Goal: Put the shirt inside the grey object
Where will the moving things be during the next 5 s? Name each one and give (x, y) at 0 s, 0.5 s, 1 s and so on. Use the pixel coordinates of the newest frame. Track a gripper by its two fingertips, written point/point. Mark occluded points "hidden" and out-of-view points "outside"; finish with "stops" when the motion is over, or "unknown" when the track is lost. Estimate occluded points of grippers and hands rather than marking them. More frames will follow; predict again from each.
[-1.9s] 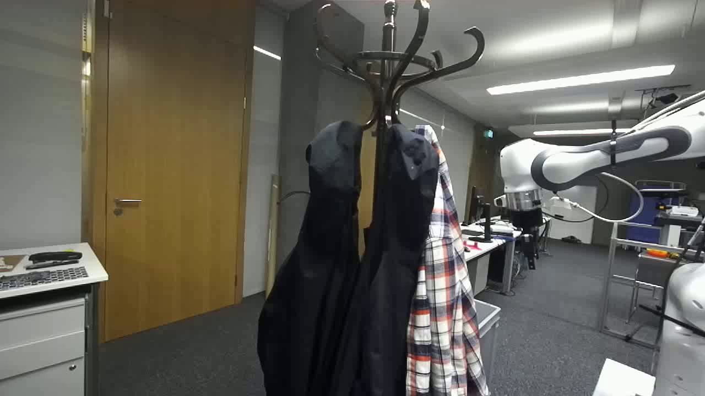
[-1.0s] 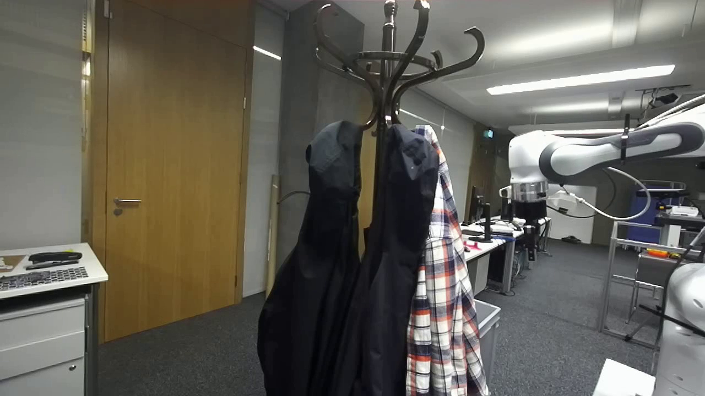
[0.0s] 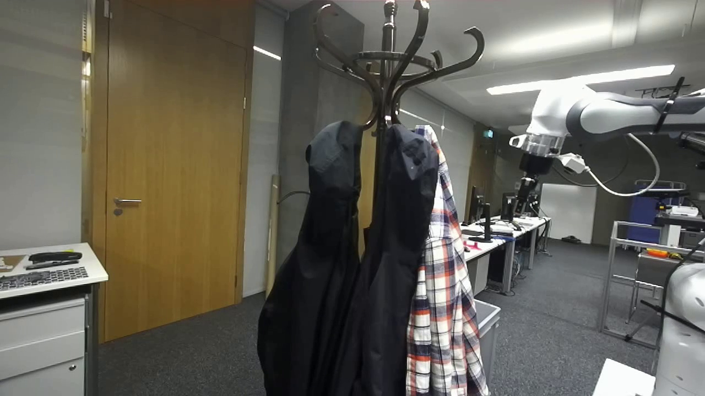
gripper: (521, 206)/(517, 213) (505, 187)/(500, 193) (498, 177)/(494, 184) (496, 177)/(491, 184) (484, 160)/(478, 165) (472, 154)/(470, 157) (465, 151)/(467, 153) (463, 148)/(465, 151) (463, 142)/(464, 144) (461, 133)/(461, 134) (448, 135)/(449, 134)

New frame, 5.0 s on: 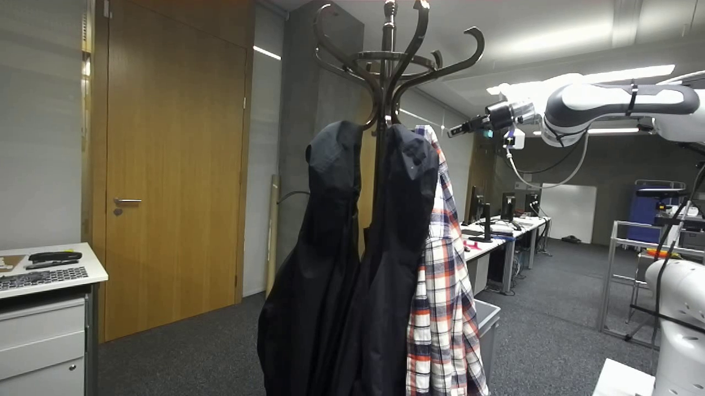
plaid shirt: (441, 288) (441, 288) (441, 288) (441, 288) (442, 288) (443, 286) (444, 284) (447, 278) (452, 270) (456, 263) (460, 256)
gripper: (448, 135)/(449, 134) (435, 134)/(436, 132) (428, 137)/(431, 135) (424, 137)/(425, 137) (427, 137)/(427, 137) (430, 136)/(431, 137) (435, 131)/(435, 131) (438, 128)/(438, 129) (449, 119)/(448, 120) (457, 115)/(455, 115) (468, 113)/(465, 114)

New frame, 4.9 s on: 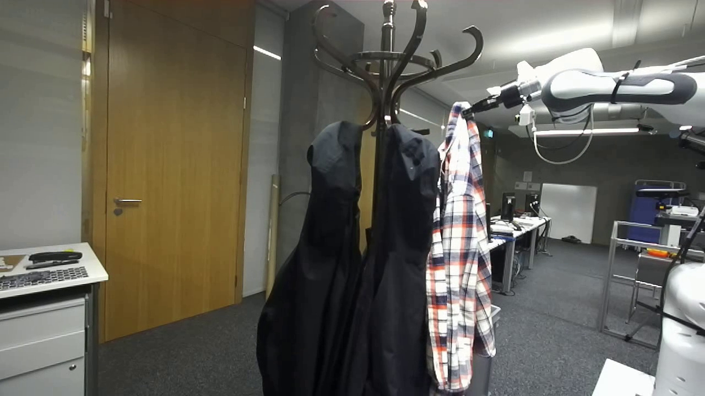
plaid shirt: (458, 257) (464, 250) (468, 240) (467, 238) (470, 233) (481, 227) (494, 224) (483, 224) (488, 226) (486, 232) (473, 235)
gripper: (465, 113)/(462, 114) (477, 114)/(474, 115) (483, 114)/(479, 114) (478, 118)/(474, 118) (485, 115)/(480, 116) (506, 104)/(501, 105) (505, 107)/(500, 108) (503, 107)/(499, 108) (503, 107)/(499, 108) (495, 120)/(490, 121) (479, 127)/(475, 128)

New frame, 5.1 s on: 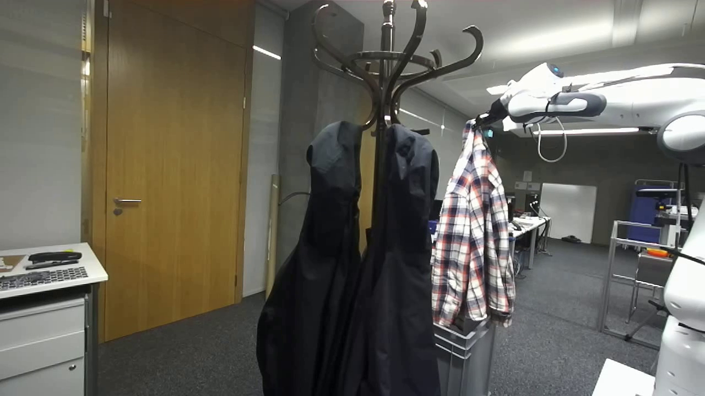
plaid shirt: (471, 235) (464, 231) (457, 231) (448, 219) (442, 215) (442, 222) (443, 232) (448, 241) (451, 247) (452, 248) (448, 259)
gripper: (478, 127)/(473, 128) (467, 129)/(462, 130) (457, 132)/(453, 133) (450, 122)/(446, 123) (446, 119)/(442, 119) (445, 127)/(441, 127) (445, 137)/(442, 137) (450, 146)/(446, 146) (453, 150)/(449, 150) (455, 150)/(451, 150) (451, 162)/(447, 162)

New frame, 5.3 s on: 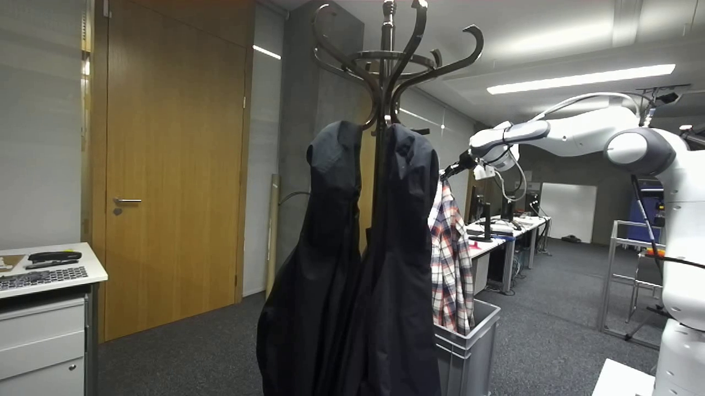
plaid shirt: (445, 271) (438, 287) (436, 298) (439, 302) (440, 305) (441, 315) (442, 321) (443, 326) (445, 330) (447, 334) (447, 336)
gripper: (445, 178)/(441, 178) (438, 193)/(435, 194) (438, 209)/(435, 211) (440, 217)/(437, 218) (439, 220)/(436, 221) (440, 241)/(437, 242) (441, 252)/(438, 253) (445, 261)/(442, 262) (449, 269)/(447, 270) (455, 276)/(453, 277) (457, 281)/(454, 283)

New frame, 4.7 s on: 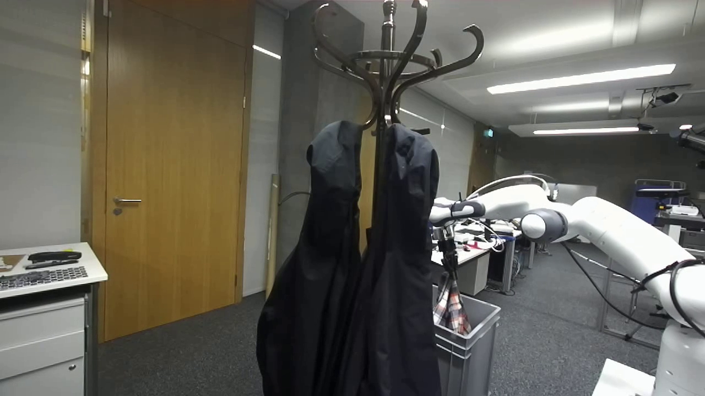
plaid shirt: (447, 335) (447, 337) (446, 338) (441, 343) (439, 346) (439, 350) hidden hidden hidden hidden hidden
gripper: (457, 279)/(454, 280) (457, 281)/(454, 283) (455, 287)/(452, 288) (445, 291)/(442, 293) (441, 295)/(438, 296) (441, 297)/(439, 299) (442, 291)/(436, 295) (441, 277)/(434, 282) (440, 262)/(433, 267) (439, 247)/(431, 252) (441, 231)/(432, 236)

